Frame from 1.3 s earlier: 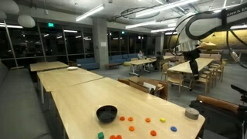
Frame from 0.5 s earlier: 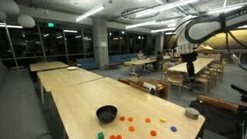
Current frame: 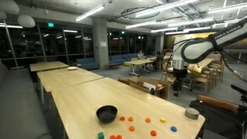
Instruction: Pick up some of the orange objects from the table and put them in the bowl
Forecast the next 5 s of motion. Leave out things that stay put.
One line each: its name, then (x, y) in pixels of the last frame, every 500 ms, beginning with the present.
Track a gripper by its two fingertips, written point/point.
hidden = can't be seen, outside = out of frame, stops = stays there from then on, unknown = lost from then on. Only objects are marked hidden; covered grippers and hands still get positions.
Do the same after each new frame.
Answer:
orange ring: (148, 120) (148, 120) (148, 120) (148, 120) (148, 120) (148, 120) (147, 119) (145, 117) (143, 114) (133, 108) (120, 103)
gripper: (179, 91)/(176, 96) (166, 102)/(159, 105) (155, 108)/(147, 112) (154, 113)/(145, 115) (153, 116)/(144, 118) (153, 119)/(143, 121) (153, 119)/(143, 121) (151, 119)/(146, 120) (148, 118)/(144, 118) (134, 105)/(130, 106) (120, 102)/(116, 103)

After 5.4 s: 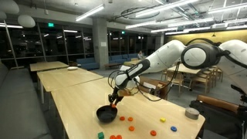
orange ring: (113, 106) (109, 112) (104, 117) stops
gripper: (115, 105)/(111, 106) (114, 107)/(108, 108) (121, 102)/(112, 104) (132, 105)/(123, 109) (136, 116)/(127, 120) (139, 120)/(129, 123) (137, 119)/(128, 123) (136, 117)/(127, 121) (136, 115)/(127, 120) (136, 117)/(127, 121) (135, 118)/(127, 122)

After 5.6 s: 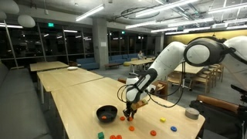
orange ring: (130, 119) (125, 113) (118, 110) (114, 112) (111, 115) stops
gripper: (132, 118)/(129, 120) (128, 113)/(124, 114) (120, 109)/(116, 111) (114, 109)/(110, 111) (116, 107)/(108, 111) (121, 107)/(114, 112) (126, 111)/(118, 117) (127, 112)/(120, 118) (128, 114)/(122, 121) stops

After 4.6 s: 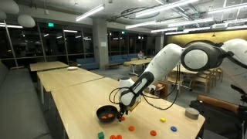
orange ring: (122, 119) (122, 119) (122, 119) (123, 117) (121, 113) (117, 108) (113, 110) (109, 113) (105, 115) stops
gripper: (126, 115)/(120, 121) (126, 114)/(120, 121) (126, 115)/(121, 121) (125, 117)/(122, 120) (122, 111)/(120, 114) (119, 106)/(116, 109) (115, 109)/(112, 112) (116, 109)/(111, 115) (119, 112)/(113, 119) (121, 125)/(116, 134) (121, 130)/outside

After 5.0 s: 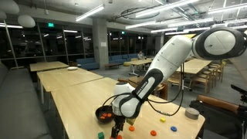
orange ring: (119, 137) (119, 137) (119, 137) (119, 137) (119, 137) (119, 137) (119, 137) (119, 131) (118, 121) (115, 116) (111, 116)
gripper: (121, 130)/outside (125, 132)/outside (124, 132)/outside (123, 130)/outside (125, 132)/outside (124, 133)/outside (122, 135)/outside (122, 134)/(118, 137) (121, 121)/(118, 124) (116, 110)/(113, 113) (114, 107)/(110, 110)

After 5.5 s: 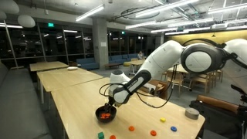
gripper: (115, 106)/(108, 112) (114, 109)/(106, 116) (116, 121)/(109, 129) (119, 129)/(112, 137) (119, 132)/outside (118, 127)/(111, 137) (117, 131)/outside (118, 131)/outside (117, 132)/outside (116, 133)/outside (114, 135)/outside

